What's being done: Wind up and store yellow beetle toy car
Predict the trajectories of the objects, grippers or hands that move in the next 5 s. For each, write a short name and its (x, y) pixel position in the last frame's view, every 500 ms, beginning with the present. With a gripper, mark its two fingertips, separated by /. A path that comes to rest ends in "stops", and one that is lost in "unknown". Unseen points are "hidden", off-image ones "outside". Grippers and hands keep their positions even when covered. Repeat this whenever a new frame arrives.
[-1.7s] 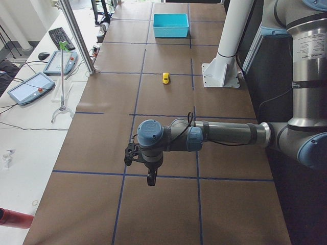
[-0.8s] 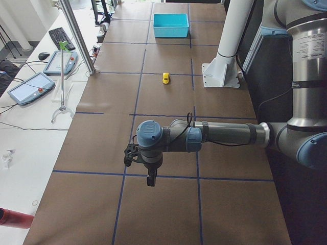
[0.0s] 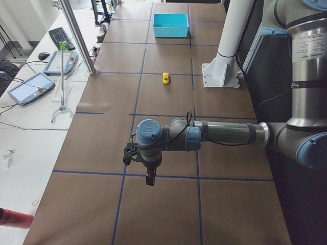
robot's left gripper: (152, 181)/(156, 162) (152, 162)/(157, 145) (150, 130)/(158, 117) (147, 103)/(158, 95) (150, 84)/(163, 80) (159, 73)/(172, 71) (160, 69)/(172, 69) (163, 71)/(174, 71) (164, 73)/(176, 73) (162, 73)/(173, 74) (161, 74)/(172, 74)

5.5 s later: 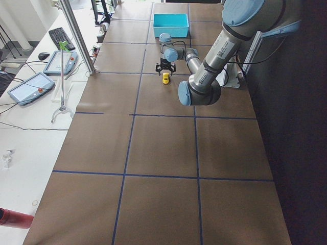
yellow beetle toy car: (166, 78) (166, 78) (165, 77) (164, 76) (162, 75) (162, 76) (161, 80) (160, 88) (160, 97) (159, 103) hidden
robot's left gripper: (161, 75)/(171, 75) (162, 76)/(170, 76) (163, 75)/(169, 75) (161, 73)/(167, 73) (160, 71)/(166, 72) (160, 72)/(166, 72) (160, 74)/(166, 75) (159, 80)/(166, 81) (158, 89)/(165, 90) (156, 100)/(163, 101) (149, 105)/(162, 105)

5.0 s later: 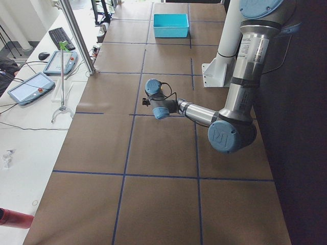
robot's left gripper: (148, 105)/(161, 106) (147, 106)/(160, 106) (142, 109)/(156, 107) (139, 121)/(152, 114) (134, 140)/(146, 128) (140, 165)/(149, 149) (155, 188)/(159, 169) (159, 193)/(161, 173) (156, 188)/(158, 169) (155, 184)/(157, 165) (155, 183)/(157, 163)
robot's right gripper: outside outside outside outside outside outside outside (160, 12)/(154, 8) (165, 28)/(156, 26) (166, 35)/(156, 33) (165, 38)/(155, 37)

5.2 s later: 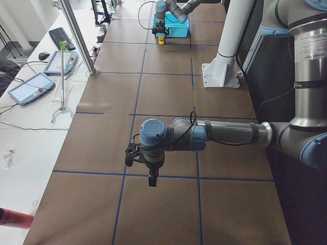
yellow beetle toy car: (161, 40) (161, 40) (162, 39) (163, 36) (164, 33) (165, 28) (167, 22) (168, 22) (168, 25) (169, 26) (169, 27)
robot's right gripper: (165, 38)/(155, 37) (165, 39)/(156, 38) (165, 41)/(156, 40) (164, 40)/(159, 40) (166, 34)/(161, 33) (169, 22)/(163, 21) (170, 19)/(165, 20) (169, 26)/(164, 26) (170, 28)/(166, 28) stops

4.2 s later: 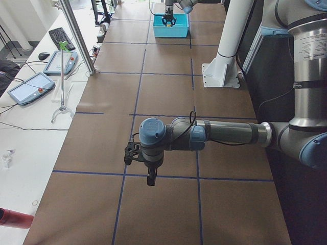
robot's right gripper: (171, 29)/(166, 29) (171, 29)/(166, 29) (173, 27)/(165, 27) (174, 16)/(166, 15) (168, 5)/(163, 1) outside outside stops

